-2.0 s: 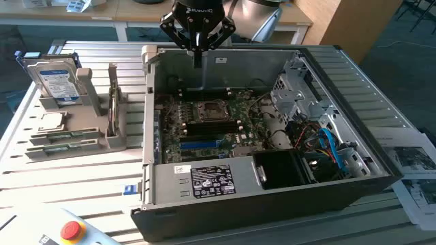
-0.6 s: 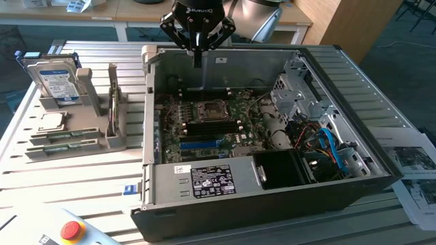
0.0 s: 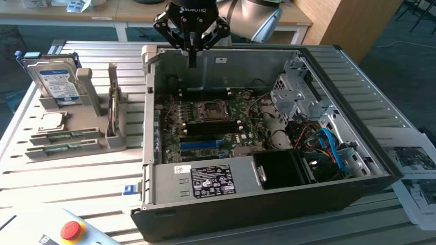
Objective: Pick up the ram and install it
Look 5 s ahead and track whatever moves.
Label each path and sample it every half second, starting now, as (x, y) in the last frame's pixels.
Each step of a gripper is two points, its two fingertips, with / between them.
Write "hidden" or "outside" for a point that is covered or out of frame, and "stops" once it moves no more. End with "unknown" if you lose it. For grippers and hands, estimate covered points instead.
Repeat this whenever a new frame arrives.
gripper: (191, 66)/(191, 66) (186, 66)/(186, 66) (180, 66)/(180, 66) (173, 66)/(173, 66) (166, 66)/(166, 66) (158, 66)/(158, 66) (150, 66)/(150, 66) (141, 66)/(141, 66) (133, 67)/(133, 67) (125, 67)/(125, 67) (117, 67)/(117, 67)

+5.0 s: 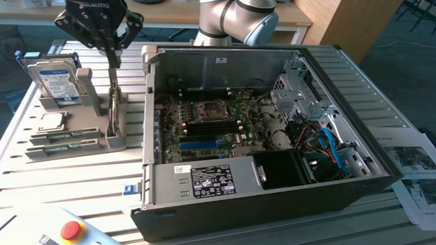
gripper: (117, 67)/(117, 67) (108, 67)/(108, 67) (99, 67)/(99, 67) (91, 67)/(91, 67) (82, 67)/(82, 67) (73, 67)/(73, 67) (64, 68)/(64, 68) (55, 68)/(55, 68) (47, 68)/(47, 68) stops

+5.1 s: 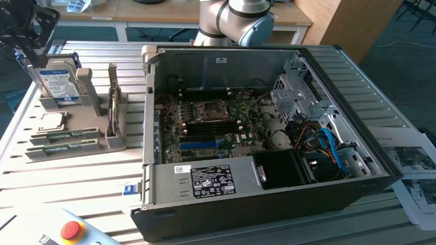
gripper: (46, 67)/(46, 67) (48, 63)/(48, 63) (50, 59)/(50, 59) (51, 56)/(51, 56) stops

